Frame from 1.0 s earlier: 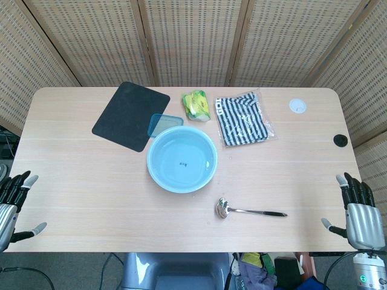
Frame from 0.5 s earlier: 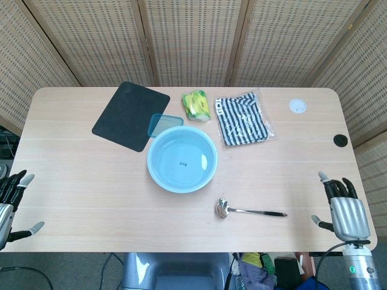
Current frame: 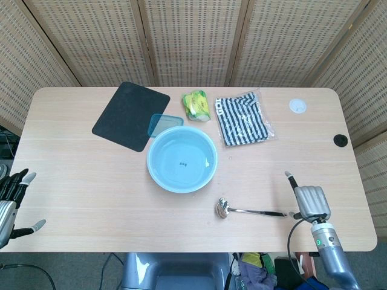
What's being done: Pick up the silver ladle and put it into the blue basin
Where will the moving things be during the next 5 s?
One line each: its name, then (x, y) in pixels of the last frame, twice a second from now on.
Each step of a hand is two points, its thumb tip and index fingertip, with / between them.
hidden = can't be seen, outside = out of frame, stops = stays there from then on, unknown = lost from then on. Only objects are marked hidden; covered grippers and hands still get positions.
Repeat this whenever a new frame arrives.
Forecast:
silver ladle with black handle: (248, 211) (248, 211) (248, 211) (248, 211) (248, 211) (248, 211) (249, 209) (252, 208) (255, 204) (261, 198) (242, 177)
left robot hand: (45, 221)/(36, 173) (46, 221)/(38, 173) (47, 221)/(39, 174) (47, 223)/(40, 175) (49, 224)/(43, 177) (50, 224)/(44, 177) (51, 224)/(45, 177) (50, 224)/(44, 177) (50, 224)/(45, 177) (51, 223)/(45, 176) (52, 220)/(46, 173)
right robot hand: (290, 213)/(286, 172) (270, 222)/(267, 199) (266, 219)/(265, 202) (265, 217)/(264, 206) (267, 216)/(265, 208) (268, 216)/(266, 208) (269, 215)/(267, 208) (273, 213)/(272, 207) (276, 208)/(275, 202) (285, 198)/(283, 193) (267, 169)/(265, 164)

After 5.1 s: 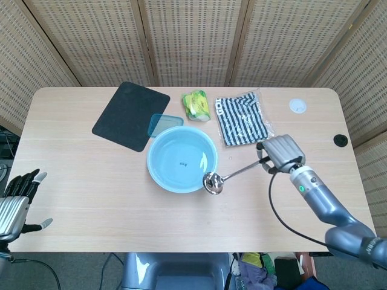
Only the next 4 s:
silver ladle with black handle: (237, 172) (211, 155) (208, 144) (203, 139) (204, 142) (199, 158) (206, 161) (209, 153) (207, 152)
left robot hand: (52, 219)/(47, 173) (50, 216)/(44, 170) (50, 216)/(44, 170) (50, 214)/(42, 169) (48, 213)/(41, 167) (49, 213)/(41, 168) (49, 214)/(42, 168) stops
right robot hand: (262, 163)/(260, 158) (230, 148)/(227, 143) (223, 139)/(220, 135) (213, 133)/(210, 129) (211, 133)/(209, 128) (213, 147)/(211, 141) (220, 152)/(218, 147) (224, 150)/(222, 145) (224, 147)/(222, 143)

